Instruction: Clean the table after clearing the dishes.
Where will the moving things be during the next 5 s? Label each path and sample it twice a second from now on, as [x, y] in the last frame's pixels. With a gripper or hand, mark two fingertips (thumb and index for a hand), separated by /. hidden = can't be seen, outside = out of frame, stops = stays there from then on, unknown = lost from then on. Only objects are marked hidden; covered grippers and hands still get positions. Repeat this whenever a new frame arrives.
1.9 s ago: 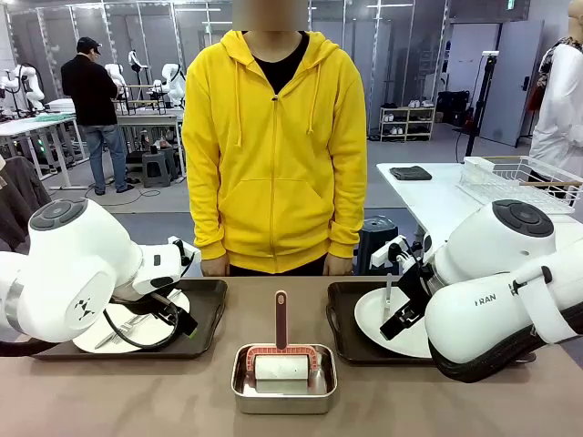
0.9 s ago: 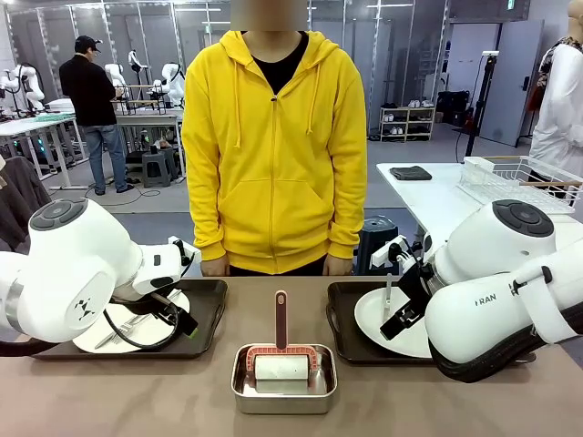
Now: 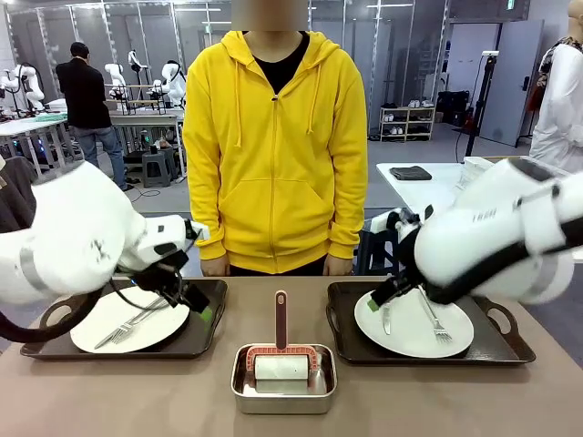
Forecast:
dark brown tray: [128, 319] [128, 319] [128, 319] [128, 319] [128, 319] [128, 319] [128, 319] [140, 313] [181, 295] [295, 253] [410, 214]
white plate: [130, 319] [130, 319] [130, 319] [130, 319] [130, 319] [130, 319] [130, 319] [142, 313] [181, 293] [294, 251] [409, 212]
silver knife: [132, 320] [132, 320] [132, 320] [132, 320] [132, 320] [132, 320] [132, 320] [144, 315] [183, 295] [295, 251] [409, 212]
silver fork: [143, 319] [143, 319] [143, 319] [143, 319] [143, 319] [143, 319] [143, 319] [154, 312] [192, 292] [300, 249] [410, 209]
hand on the left: [227, 274]/[221, 281] [227, 274]/[221, 281] [227, 274]/[221, 281] [227, 274]/[221, 281] [224, 274]/[218, 281] [181, 271]/[174, 276] [114, 275]/[102, 277] [104, 282]/[87, 283] [138, 266]/[124, 269] [237, 243]/[226, 247] [353, 226]/[344, 232]
hand on the right: [325, 273]/[332, 281] [325, 273]/[332, 281] [325, 273]/[332, 281] [325, 273]/[331, 281] [322, 273]/[329, 281] [300, 268]/[306, 275] [250, 269]/[258, 279] [228, 281]/[237, 292] [260, 269]/[265, 276] [330, 229]/[337, 233] [392, 194]/[401, 193]
robot's left gripper: [206, 314]/[179, 301] [171, 258]/[160, 263] [50, 226]/[64, 250] outside outside stops
robot's right gripper: [401, 290]/[372, 303] [411, 258]/[392, 252] [484, 248]/[481, 218] [581, 268]/[581, 230] outside stops

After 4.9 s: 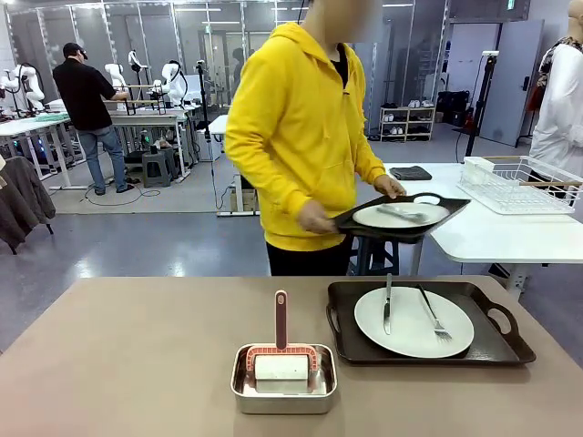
dark brown tray: [402, 218] [444, 202] [437, 198] [439, 198] stops
white plate: [401, 215] [440, 201] [434, 196] [438, 196] stops
silver knife: [401, 215] [440, 201] [433, 196] [436, 196] [439, 196] [439, 196] [439, 194] [439, 188] [439, 177] [438, 158] [438, 139]
silver fork: [404, 212] [435, 198] [430, 194] [434, 193] stops
dark gray cloth: [410, 173] [410, 173] [410, 173] [410, 173] [410, 173] [409, 173] [408, 173] hidden hidden hidden [439, 129]
hand on the left: [335, 227]/[326, 232] [425, 225]/[415, 230] [434, 216]/[425, 222] [430, 210]/[425, 216] [420, 212]/[415, 219] [419, 208]/[412, 215] [437, 190]/[430, 195] [443, 184]/[436, 190] [444, 173]/[437, 179] [437, 154]/[433, 161] [429, 136]/[429, 143]
hand on the right: [392, 196]/[401, 196] [393, 186]/[400, 183] [388, 181]/[395, 180] [394, 179]/[400, 180] [399, 173]/[406, 174] [400, 171]/[407, 169] [401, 171]/[409, 170] [405, 165]/[414, 163] [411, 157]/[420, 154] [420, 146]/[430, 144] [428, 135]/[439, 133]
robot's left gripper: outside outside outside [79, 240]/[77, 253] [167, 279]/[165, 271] [186, 288]/[186, 276] [185, 290]/[185, 277] [218, 290]/[223, 274] [242, 284]/[250, 269] [257, 287]/[262, 275] [269, 290]/[274, 279]

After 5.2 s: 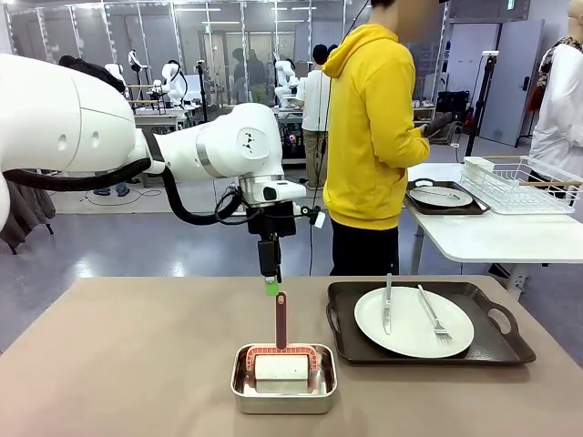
silver knife: [437, 131] [435, 130] [461, 132] [477, 158] [479, 172] stops
silver fork: [437, 194] [437, 194] [437, 194] [437, 194] [437, 194] [437, 194] [438, 189] [437, 175] [434, 155] [434, 145] [438, 139]
pink lint roller: [281, 348] [281, 348] [281, 348] [281, 348] [281, 348] [281, 350] [279, 334] [263, 302] [232, 273] [212, 274] [203, 282]
dark gray cloth: [439, 129] [438, 133] [418, 141] [411, 150] [407, 156] [414, 160] [422, 161] [429, 158] [433, 148] [432, 139] [428, 136]
hand on the left: [426, 128]/[427, 136] [424, 130]/[426, 136] [456, 137]/[455, 145] [483, 151]/[478, 160] [478, 166]/[472, 175] [435, 188]/[427, 191] [433, 186]/[425, 191] [437, 172]/[430, 179] [432, 153]/[428, 161] [431, 142]/[427, 150] [434, 138]/[431, 145]
hand on the right: [432, 131]/[443, 129] [429, 132]/[441, 133] [412, 139]/[421, 142] [406, 143]/[413, 147] [402, 150]/[409, 154] [409, 156]/[417, 159] [416, 158]/[426, 161] [422, 154]/[434, 158] [426, 143]/[439, 149] [426, 135]/[438, 140] [422, 132]/[434, 137]
robot's left gripper: [273, 295]/[278, 283] [282, 307]/[285, 295] [280, 317]/[282, 305] [281, 326]/[283, 314] [282, 329]/[283, 322] [282, 325]/[282, 325] [281, 324]/[281, 322] [267, 275]/[265, 272] [222, 244]/[215, 243] [207, 255]/[200, 252] [205, 254]/[197, 253]

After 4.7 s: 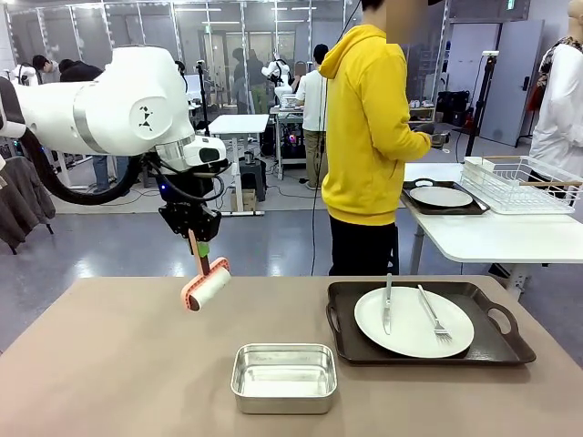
white plate: [441, 196] [441, 196] [441, 196] [441, 196] [441, 196] [441, 196] [441, 196] [441, 196] [440, 181] [438, 172] [439, 170]
silver fork: [434, 141] [441, 137] [448, 133] [459, 136] [475, 151] [482, 163] stops
pink lint roller: [204, 274] [202, 287] [199, 300] [197, 312] [196, 321] [193, 325] [175, 325] [138, 327] [96, 331] [65, 334] [59, 320]
dark gray cloth: [432, 136] [426, 137] [421, 138] [416, 143] [414, 151] [412, 156] [415, 159] [424, 159] [435, 160] stops
hand on the left: [430, 138]/[427, 146] [437, 137]/[434, 145] [443, 136]/[441, 144] [455, 138]/[452, 146] [476, 143]/[472, 154] [474, 157]/[469, 168] [457, 178]/[451, 188] [451, 194]/[449, 204] [451, 178]/[446, 186] [444, 167]/[438, 176] [443, 165]/[438, 174]
hand on the right: [425, 131]/[438, 137] [420, 133]/[431, 138] [414, 135]/[424, 139] [410, 139]/[419, 143] [407, 147]/[416, 151] [406, 152]/[414, 156] [409, 154]/[418, 159] [417, 155]/[428, 159] [426, 157]/[438, 161] [428, 160]/[441, 164] [429, 161]/[441, 165]
robot's left gripper: [205, 254]/[198, 252] [201, 258]/[194, 258] [193, 280]/[185, 282] [192, 290]/[185, 294] [184, 304]/[178, 308] [182, 305]/[175, 309] [169, 305]/[163, 310] [127, 308]/[120, 313] [85, 312]/[76, 315] [53, 314]/[43, 317] [46, 308]/[36, 310]

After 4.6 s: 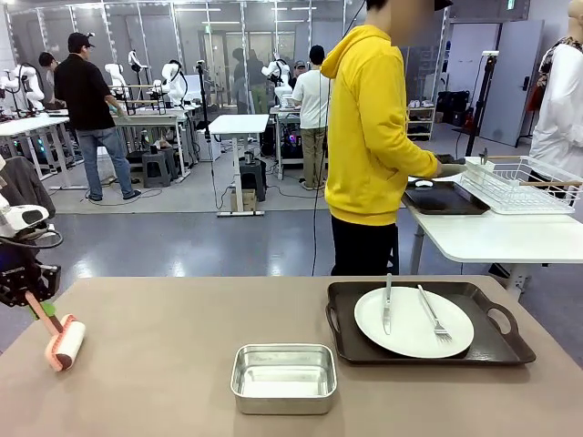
white plate: [437, 170] [439, 170] [441, 169] [445, 170] [451, 173] [476, 171] [513, 167] [537, 165] [539, 167] stops
pink lint roller: [59, 334] [59, 316] [59, 298] [58, 288] [58, 288] [99, 284] [168, 278] [220, 280] [247, 292] [275, 305] [281, 327]
dark gray cloth: [437, 162] [438, 163] [439, 163] [437, 164] [431, 165] [425, 162] [420, 158] [416, 158] [415, 165] [414, 172] [415, 174]
hand on the left: [442, 166]/[436, 175] [444, 165]/[438, 174] [445, 164]/[440, 173] [449, 165]/[443, 175] [455, 170]/[449, 179] [480, 162]/[477, 171] [518, 147]/[519, 156] [533, 146]/[534, 155] [515, 164]/[511, 175] [496, 182]/[487, 194] [438, 203]/[429, 211]
hand on the right: [428, 161]/[441, 165] [429, 162]/[442, 165] [430, 162]/[442, 166] [428, 162]/[440, 166] [422, 162]/[434, 166] [417, 159]/[428, 163] [413, 155]/[423, 158] [409, 155]/[419, 158] [408, 161]/[418, 164] [407, 168]/[417, 170] [410, 172]/[422, 173]
robot's left gripper: [49, 314]/[39, 316] [49, 300]/[39, 301] [52, 265]/[41, 265] [53, 266]/[43, 266] [53, 266]/[43, 266] [61, 259]/[51, 259] [154, 238]/[149, 233] [246, 277]/[246, 270] [273, 284]/[274, 276] [274, 289]/[275, 282] [280, 318]/[281, 311]

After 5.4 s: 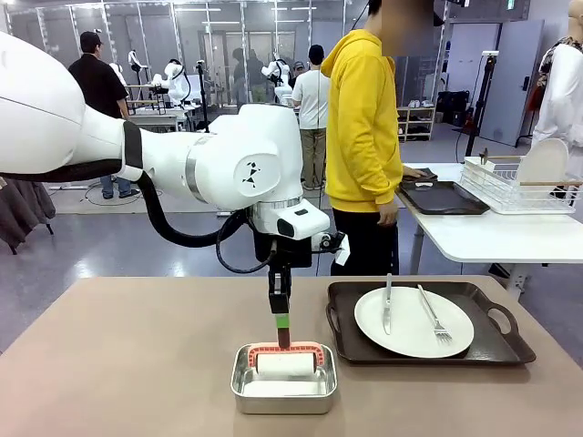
hand on the left: [392, 219]/[383, 225] [380, 228]/[368, 231] [373, 226]/[363, 229] [293, 244]/[286, 251] [251, 260]/[246, 267] [251, 269]/[245, 275] [229, 272]/[224, 279] [212, 274]/[207, 281] [213, 274]/[207, 281] [221, 274]/[216, 281] [232, 274]/[227, 281]
hand on the right: [413, 176]/[425, 175] [394, 188]/[398, 192] [382, 204]/[385, 211] [375, 219]/[378, 228] [365, 248]/[369, 255] [357, 272]/[363, 280] [337, 273]/[343, 280] [321, 273]/[327, 281] [320, 273]/[326, 281] [328, 273]/[334, 281] [336, 273]/[343, 281]
robot's left gripper: [284, 326]/[285, 319] [277, 329]/[279, 323] [275, 332]/[277, 326] [274, 334]/[276, 323] [275, 329]/[278, 311] [274, 325]/[278, 301] [273, 325]/[278, 300] [273, 326]/[278, 301] [272, 324]/[277, 300] [256, 276]/[254, 264] [123, 235]/[126, 252]

